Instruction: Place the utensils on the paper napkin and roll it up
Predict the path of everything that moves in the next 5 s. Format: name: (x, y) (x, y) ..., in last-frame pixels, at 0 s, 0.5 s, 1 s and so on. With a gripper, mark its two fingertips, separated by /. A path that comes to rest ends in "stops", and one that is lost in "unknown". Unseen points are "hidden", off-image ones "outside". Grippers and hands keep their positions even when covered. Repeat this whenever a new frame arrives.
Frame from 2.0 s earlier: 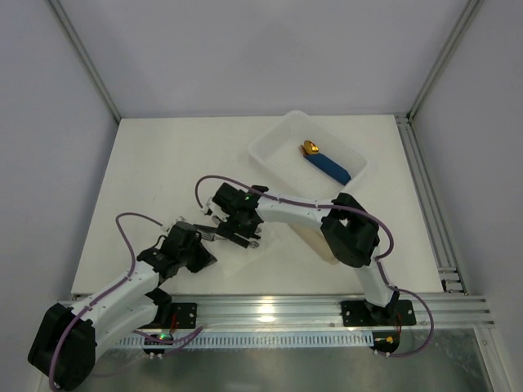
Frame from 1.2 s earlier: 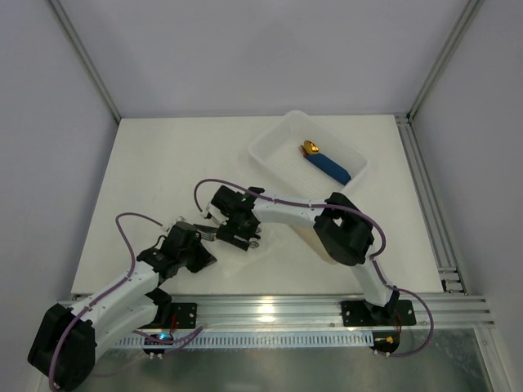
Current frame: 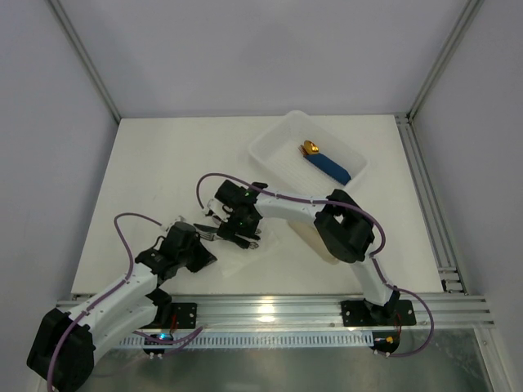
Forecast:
robot's left gripper: (215, 258)/(215, 258) (215, 258)/(215, 258) (214, 259)/(214, 259) (214, 258)/(214, 258) (211, 253)/(211, 253) (213, 247)/(213, 247) (222, 244)/(222, 244) (224, 241)/(224, 241) (225, 241)/(225, 241) (226, 243)/(226, 243) (228, 245)/(228, 245)
robot's right gripper: (243, 247)/(251, 228) (244, 245)/(251, 228) (245, 243)/(251, 229) (244, 245)/(251, 227) (245, 224)/(260, 206) (276, 230)/(300, 223) (276, 239)/(286, 239) (273, 243)/(283, 243) (272, 243)/(278, 243) (268, 238)/(270, 238) (257, 239)/(258, 239)

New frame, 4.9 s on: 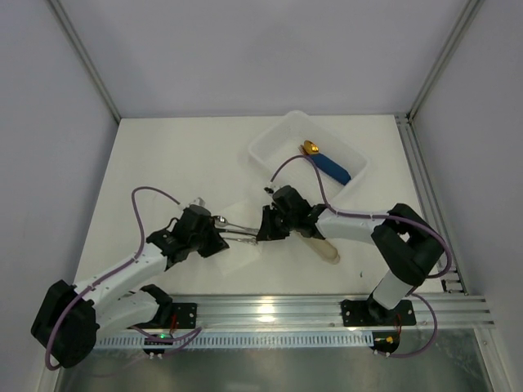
robot's left gripper: (228, 245)/(228, 245) (230, 245)/(230, 245) (232, 248)/(232, 248) (237, 246)/(237, 246) (242, 246)/(242, 246) (247, 244)/(247, 244) (247, 245)/(247, 245) (249, 245)/(249, 245) (249, 240)/(249, 240) (254, 245)/(255, 244) (256, 245)/(256, 245)
robot's right gripper: (258, 238)/(259, 238) (254, 238)/(255, 238) (251, 238)/(252, 238) (249, 237)/(251, 237) (248, 239)/(250, 238) (244, 238)/(251, 237) stops

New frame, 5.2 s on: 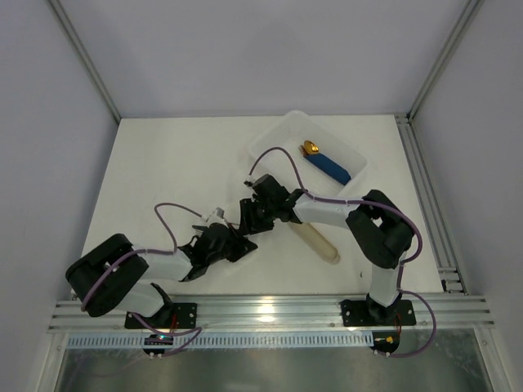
robot's left gripper: (256, 245)/(256, 245) (256, 246)/(256, 246) (255, 239)/(256, 238) (244, 234)/(244, 234) (239, 232)/(239, 232) (241, 232)/(241, 232) (247, 230)/(247, 230) stops
robot's right gripper: (240, 234)/(250, 233) (240, 233)/(252, 230) (243, 232)/(257, 228) (244, 226)/(258, 222) (270, 227)/(270, 227) (260, 233)/(260, 233) (255, 230)/(255, 230) (253, 229)/(253, 229) (253, 228)/(253, 228) (258, 225)/(258, 225) (261, 223)/(261, 223)

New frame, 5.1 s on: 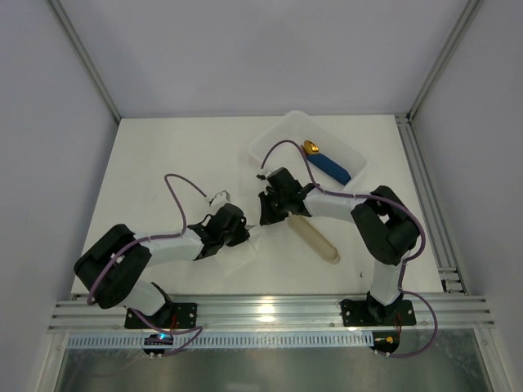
robot's left gripper: (248, 232)/(248, 232) (248, 232)/(248, 232) (248, 232)/(248, 232) (248, 232)/(248, 232) (248, 232)/(248, 232) (248, 232)/(248, 232) (241, 216)/(247, 214) (231, 185)/(238, 183) (235, 197)/(246, 195) stops

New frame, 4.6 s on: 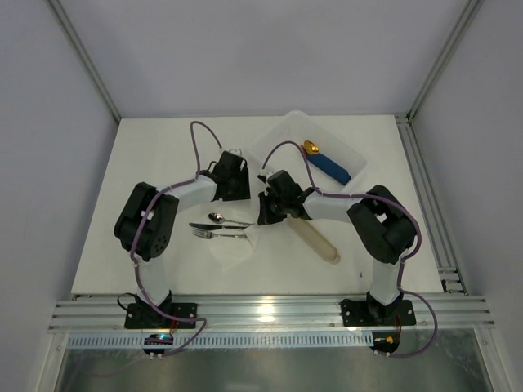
robot's left gripper: (238, 198)/(249, 197) (236, 196)/(247, 196) (234, 193)/(245, 192) (237, 194)/(246, 194) (242, 194)/(243, 194) (244, 197)/(244, 197) (241, 203)/(241, 203) (240, 207)/(240, 207) stops
robot's right gripper: (259, 223)/(259, 223) (259, 223)/(259, 223) (259, 223)/(259, 223) (259, 222)/(259, 222) (259, 222)/(259, 222) (259, 222)/(259, 222) (259, 222)/(259, 222) (258, 224)/(258, 224) (258, 220)/(258, 220) (255, 230)/(255, 230) (250, 232)/(250, 232)

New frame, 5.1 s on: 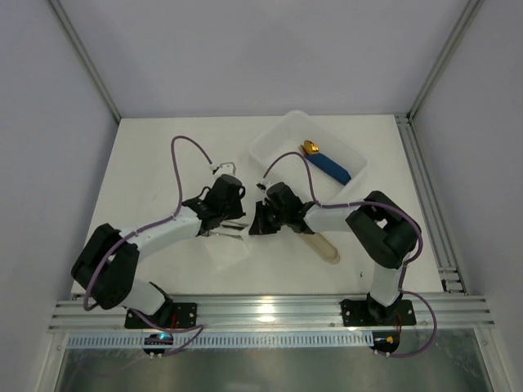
robot's left gripper: (239, 209)/(241, 208) (242, 226)/(242, 226) (245, 231)/(245, 231) stops
robot's right gripper: (250, 232)/(250, 232) (249, 231)/(249, 231) (247, 229)/(247, 229) (253, 219)/(254, 218) (256, 205)/(265, 202) (251, 215)/(261, 212) (249, 214)/(255, 213) (249, 212)/(251, 211) (249, 214)/(253, 213) (244, 207)/(248, 206) (240, 200)/(244, 199)

